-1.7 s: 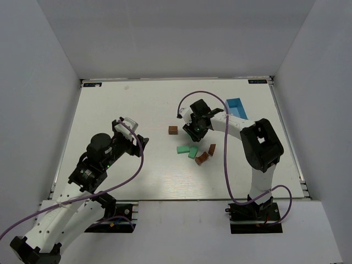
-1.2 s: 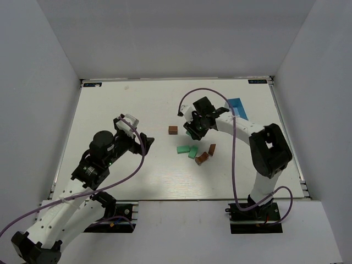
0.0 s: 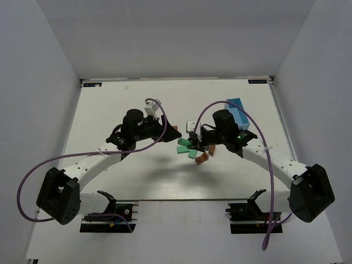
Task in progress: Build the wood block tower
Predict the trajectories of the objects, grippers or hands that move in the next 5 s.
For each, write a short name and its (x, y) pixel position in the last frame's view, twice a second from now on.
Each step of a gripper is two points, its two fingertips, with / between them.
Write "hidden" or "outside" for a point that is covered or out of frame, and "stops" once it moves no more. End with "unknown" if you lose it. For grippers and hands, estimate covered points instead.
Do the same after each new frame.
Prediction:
green cylinder block: (184, 142) (184, 142) (184, 141) (184, 140) (180, 130) (174, 120) (169, 122) (166, 124) (170, 125) stops
robot's left gripper: (173, 133)/(181, 135) (175, 135)/(182, 136) (177, 136)/(184, 137) (180, 138)/(183, 139) (175, 130)/(180, 131) (171, 120)/(177, 121) (164, 122)/(169, 123) (164, 122)/(169, 123) (168, 123)/(173, 124) stops
robot's right gripper: (187, 146)/(187, 140) (185, 145)/(186, 138) (183, 143)/(184, 136) (183, 142)/(184, 136) (185, 146)/(188, 128) (195, 135)/(195, 135) (200, 134)/(200, 134) (200, 135)/(200, 135) stops

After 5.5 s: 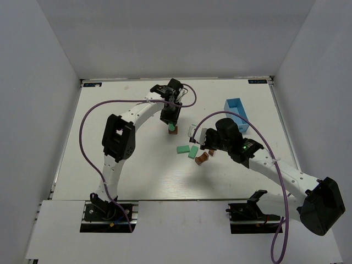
green rectangular block: (183, 149) (183, 149) (183, 149) (183, 149) (183, 149) (183, 149) (183, 149) (183, 149) (183, 149) (183, 149) (181, 138)
robot's left gripper: (169, 124)/(174, 125) (169, 124)/(175, 125) (169, 124)/(175, 125) (168, 124)/(175, 125) (164, 123)/(178, 127) (164, 122)/(179, 126) (145, 116)/(162, 120) (125, 127)/(139, 131) stops
robot's right gripper: (201, 137)/(201, 137) (201, 137)/(201, 137) (201, 137)/(201, 137) (201, 138)/(201, 138) (201, 138)/(201, 138) (202, 139)/(202, 139) (201, 150)/(202, 149) (187, 154)/(184, 144) (185, 155)/(182, 145) (183, 151)/(182, 145) (183, 147)/(183, 142)

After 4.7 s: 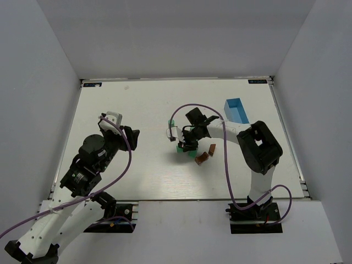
green rectangular block: (183, 149) (179, 132) (174, 119) (172, 116) (182, 119) (186, 128) (187, 134) (187, 133) (187, 130) stops
robot's right gripper: (183, 151)/(182, 145) (180, 136)/(180, 131) (173, 117)/(174, 111) (172, 120)/(172, 114) (181, 122)/(182, 116) (188, 132)/(188, 127) (187, 138)/(188, 134) (188, 134)/(189, 130) (187, 133)/(187, 128) (186, 132)/(186, 127) (185, 133)/(184, 128)

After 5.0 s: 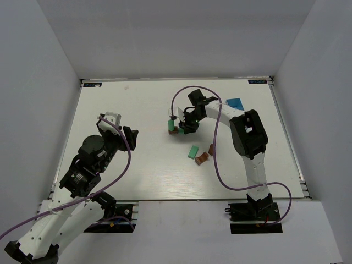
green rectangular block: (193, 152) (193, 152) (193, 152) (193, 152) (193, 152) (193, 152) (194, 152) (195, 152) (190, 150) (187, 135) (185, 128)
robot's left gripper: (122, 126)/(137, 130) (122, 126)/(137, 130) (122, 126)/(137, 130) (122, 126)/(137, 130) (122, 126)/(136, 129) (127, 128)/(130, 128) stops
robot's right gripper: (185, 133)/(184, 128) (184, 133)/(184, 128) (184, 134)/(184, 128) (184, 138)/(184, 124) (192, 136)/(193, 120) (199, 143)/(196, 138) (200, 149)/(194, 142) (197, 153)/(190, 146) (194, 153)/(190, 149) (188, 139)/(186, 134) (185, 128)/(185, 123)

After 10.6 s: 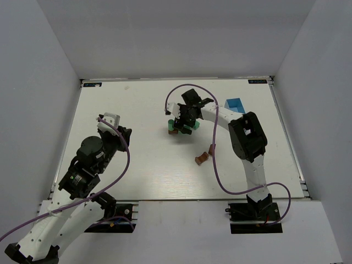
robot's right gripper: (183, 132)/(186, 119) (183, 132)/(186, 119) (187, 134)/(189, 121) (199, 110)/(200, 108) (196, 124)/(196, 124) (195, 132)/(195, 132) (194, 131)/(194, 131) (193, 130)/(193, 130) stops

